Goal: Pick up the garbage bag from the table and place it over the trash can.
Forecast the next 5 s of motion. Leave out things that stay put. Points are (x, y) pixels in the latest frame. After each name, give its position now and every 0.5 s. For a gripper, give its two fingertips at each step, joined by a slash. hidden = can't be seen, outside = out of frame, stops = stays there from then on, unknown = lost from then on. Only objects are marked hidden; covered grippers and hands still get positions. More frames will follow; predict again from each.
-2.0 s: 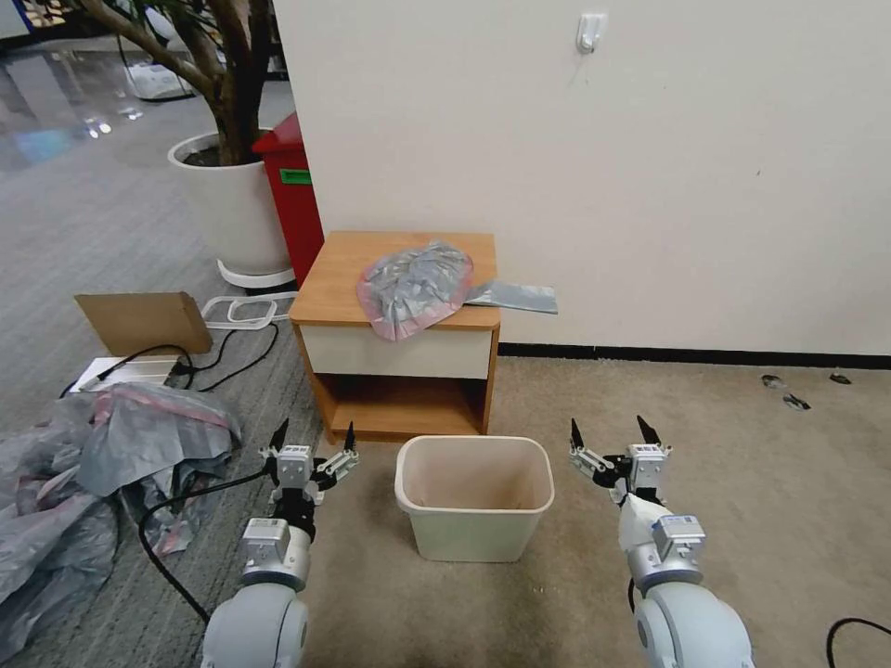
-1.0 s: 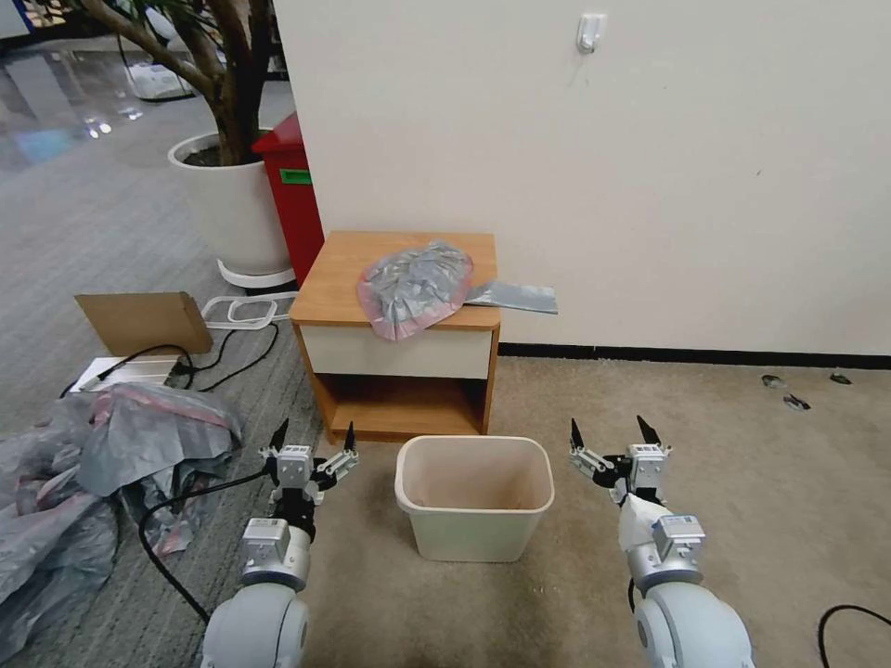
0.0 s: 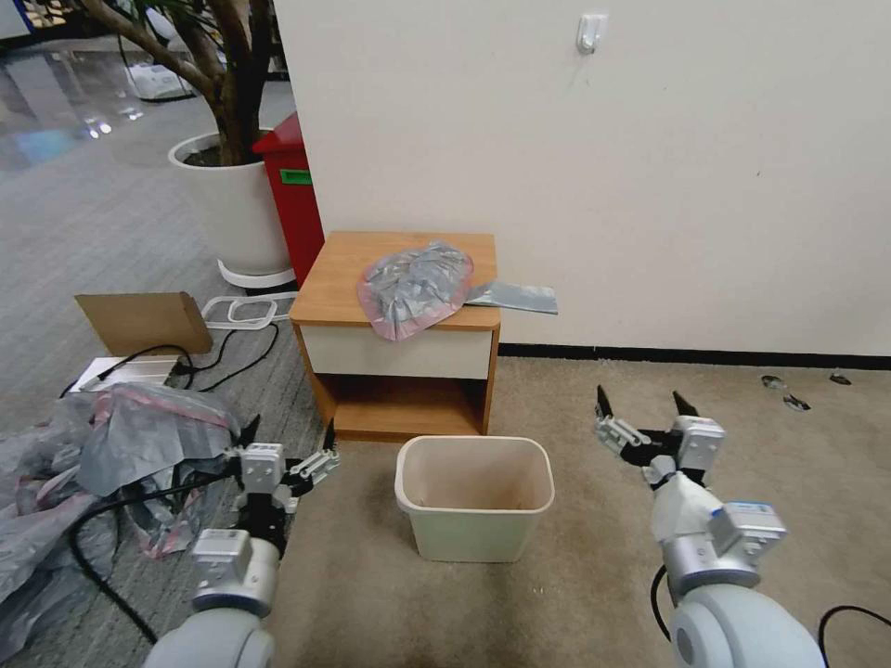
gray garbage bag: (425, 289) (425, 289) (425, 289) (425, 289) (425, 289) (425, 289) (415, 318) (406, 402) (405, 459) (403, 476) (391, 482)
robot's left gripper: (263, 417)/(335, 419) (237, 428)/(318, 432) (214, 425)/(298, 429) (213, 419)/(297, 422) (217, 418)/(300, 421) (225, 418)/(307, 422) (228, 416)/(310, 421) (225, 414)/(309, 421) (225, 405)/(309, 413) stops
robot's right gripper: (674, 396)/(600, 390) (655, 402)/(587, 392) (589, 368)/(553, 342) (547, 331)/(539, 288) (533, 326)/(526, 291) (531, 302)/(528, 288) (527, 296)/(527, 296) (488, 355)/(488, 355) (495, 421)/(495, 421) (513, 457)/(506, 448) (560, 476)/(530, 444)

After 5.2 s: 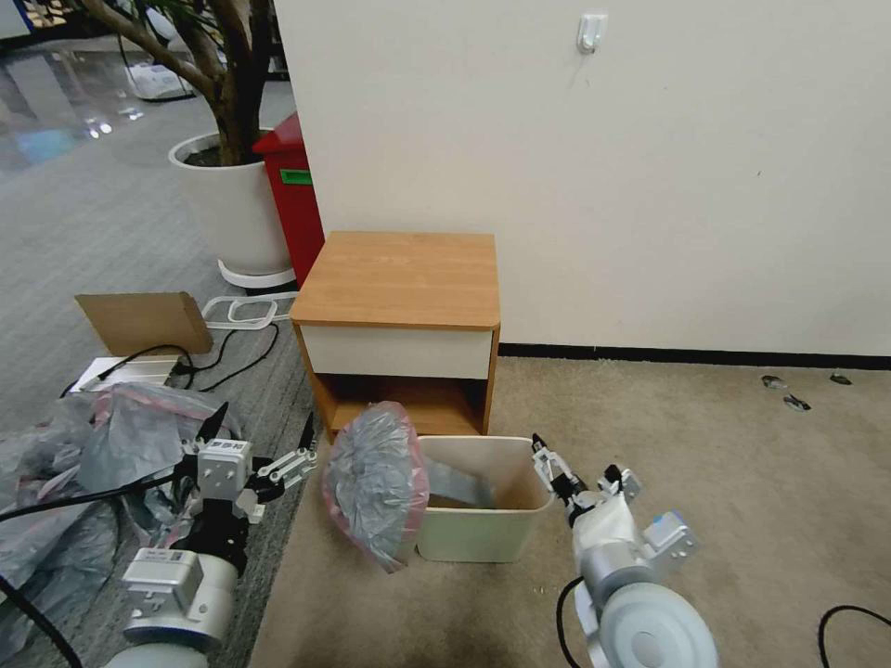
gray garbage bag: (386, 484) (381, 476) (381, 476) (383, 477) (390, 478) (399, 480) (408, 481) (416, 479) (424, 477) stops
robot's left gripper: (229, 405)/(313, 413) (241, 433)/(318, 435) (254, 462)/(319, 460) (279, 472)/(337, 469) (304, 469)/(360, 470) (322, 460)/(378, 463) (350, 456)/(405, 462) (364, 455)/(420, 462) (346, 446)/(404, 450) (353, 448)/(403, 450) (365, 450)/(407, 454)
robot's right gripper: (575, 473)/(539, 435) (591, 438)/(547, 417) (587, 432)/(538, 417) (581, 435)/(533, 419) (583, 436)/(534, 420) (579, 439)/(530, 423) (582, 440)/(533, 424) stops

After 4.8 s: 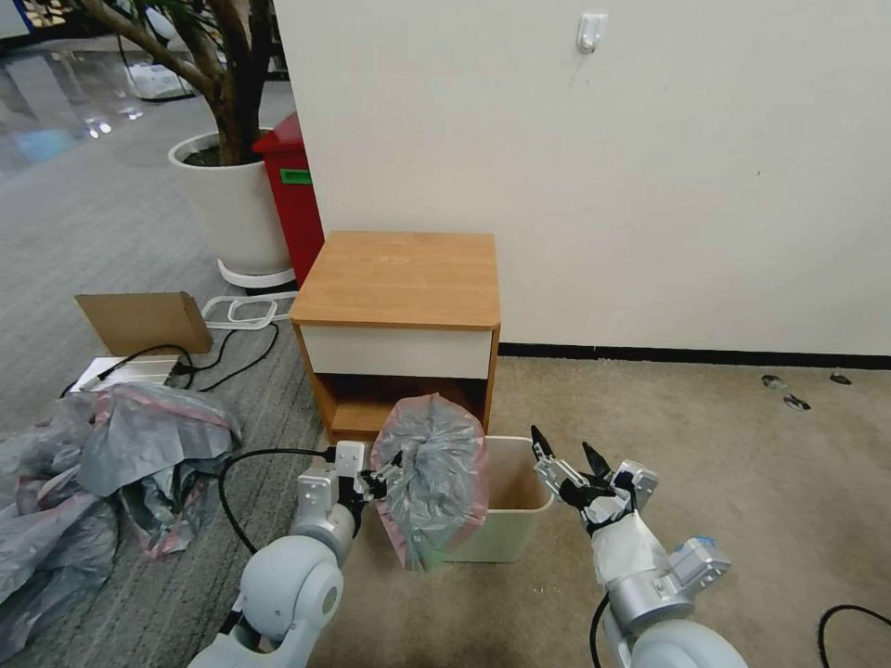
gray garbage bag: (430, 477) (433, 477) (435, 477) (435, 481) (437, 469) (442, 455) (447, 449) (451, 452) (452, 456) (470, 446) (481, 439)
beige trash can: (473, 495) (473, 495) (473, 495) (472, 502) (472, 489) (475, 470) (480, 463) (486, 462) (486, 470) (486, 469) (480, 461)
robot's left gripper: (358, 449)/(402, 452) (373, 453)/(411, 456) (390, 461)/(411, 463) (395, 469)/(409, 470) (400, 453)/(405, 453) (400, 424)/(406, 424) (408, 424)/(413, 425) (412, 426)/(417, 427) (409, 433)/(415, 433) (409, 435)/(415, 435) (395, 426)/(400, 424)
robot's right gripper: (586, 445)/(537, 429) (588, 445)/(539, 429) (592, 447)/(543, 430) (595, 449)/(545, 432) (589, 441)/(537, 429) (520, 431)/(467, 430) (509, 433)/(470, 425) (493, 422)/(477, 419) (489, 410)/(489, 410) (549, 368)/(549, 368) (585, 401)/(585, 401)

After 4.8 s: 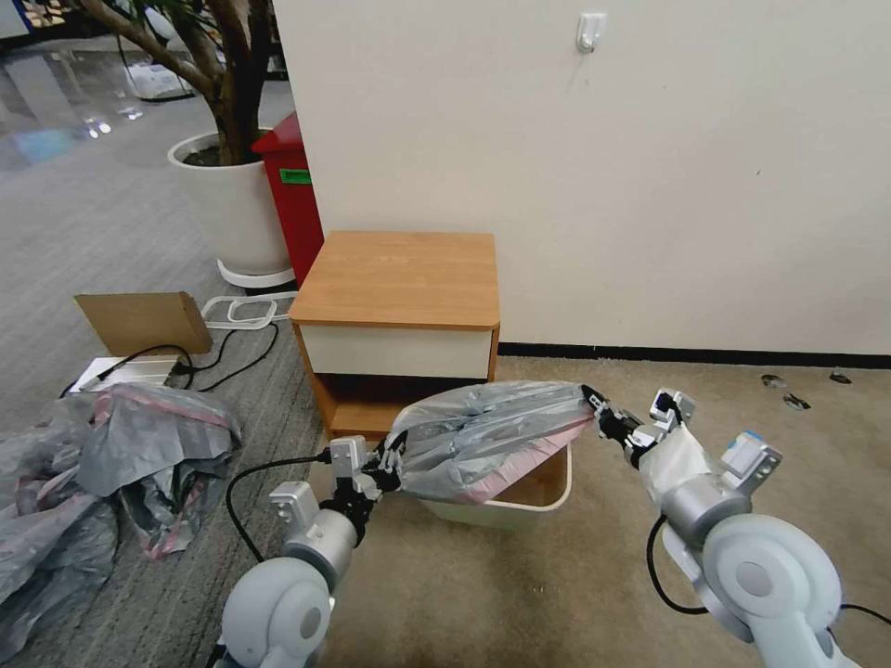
gray garbage bag: (483, 437) (479, 441) (474, 432) (468, 424) (468, 421) (472, 423) (475, 424) stops
beige trash can: (483, 463) (476, 456) (473, 448) (469, 440) (471, 436) (475, 436) stops
robot's left gripper: (401, 432)/(406, 431) (390, 426)/(394, 424) (389, 426)/(394, 424) (378, 415)/(383, 413) (380, 417)/(384, 415) (385, 417)/(389, 415) (390, 415)/(394, 413) (391, 413)/(395, 411) stops
robot's right gripper: (588, 386)/(587, 386) (583, 412)/(583, 412) (584, 416)/(575, 412) (563, 442)/(536, 425) (572, 432)/(543, 410) (586, 413)/(558, 382) (585, 401)/(572, 383) (583, 397)/(583, 397) (588, 411)/(588, 411) (581, 406)/(581, 406) (572, 417)/(572, 417)

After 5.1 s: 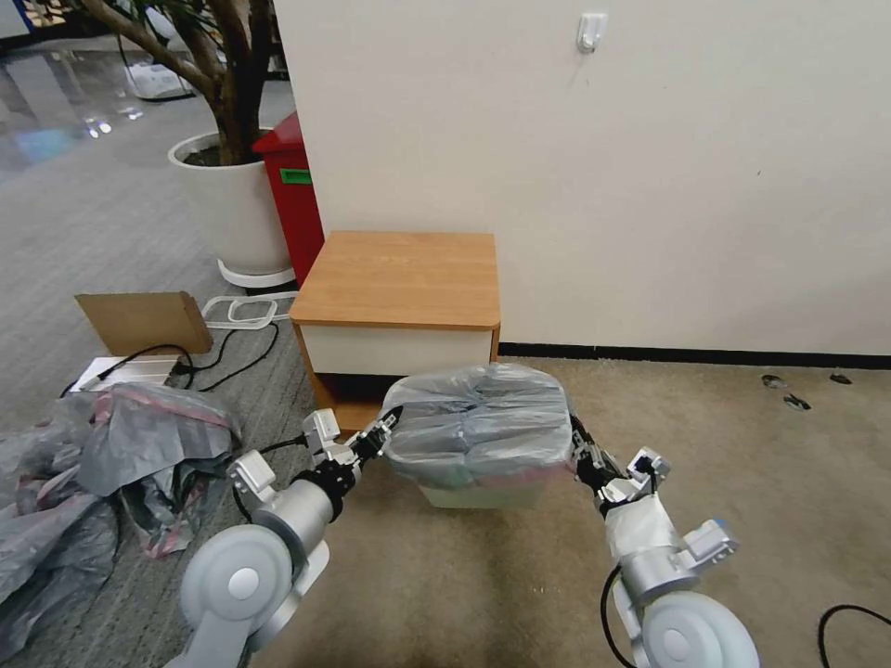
gray garbage bag: (477, 426) (477, 427) (480, 427) (483, 430) (480, 423) (461, 423) (455, 443) (458, 445) (469, 444) (481, 446) (490, 450)
beige trash can: (477, 437) (477, 437) (480, 436) (484, 433) (482, 431) (462, 429) (456, 445) (458, 446) (469, 445) (481, 449) (490, 453)
robot's left gripper: (396, 409)/(400, 406) (398, 408)/(401, 405) (399, 412)/(403, 409) (401, 407)/(405, 404) (396, 407)/(400, 404) (380, 411)/(384, 408) (378, 427)/(383, 425) (383, 414)/(388, 414) (394, 406)/(400, 407) (404, 408)/(410, 409) (413, 406)/(419, 407)
robot's right gripper: (572, 419)/(571, 419) (571, 431)/(570, 431) (567, 427)/(566, 427) (571, 428)/(570, 428) (578, 437)/(578, 437) (598, 435)/(575, 433) (592, 337)/(534, 354) (443, 392)/(425, 420) (425, 431)/(425, 431) (439, 433)/(439, 433) (454, 434)/(454, 434)

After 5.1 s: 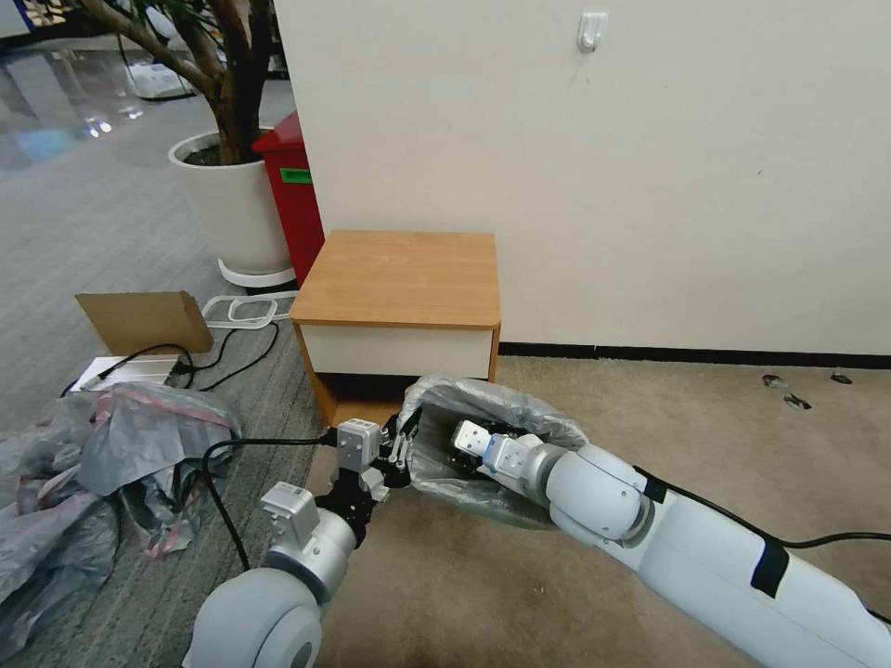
gray garbage bag: (491, 451) (501, 458) (501, 461) (485, 467) (470, 495) (467, 512) (471, 526) stops
beige trash can: (491, 454) (500, 461) (499, 464) (485, 470) (470, 499) (467, 516) (471, 529) (469, 536) stops
robot's left gripper: (414, 405)/(420, 407) (425, 407)/(432, 408) (421, 407)/(428, 409) (411, 426)/(417, 426) (381, 473)/(386, 471) (382, 492)/(387, 489) (395, 503)/(400, 501) (381, 510)/(414, 500) (364, 491)/(420, 479) (256, 468)/(329, 475) (247, 473)/(323, 481)
robot's right gripper: (455, 434)/(454, 434) (454, 436)/(454, 437) (455, 439)/(455, 440) (452, 449)/(452, 449) (497, 407)/(492, 411) (590, 416)/(546, 425) (631, 425)/(559, 434) (635, 426)/(564, 433) (633, 435)/(563, 438) (672, 462)/(600, 458) (683, 476)/(608, 472)

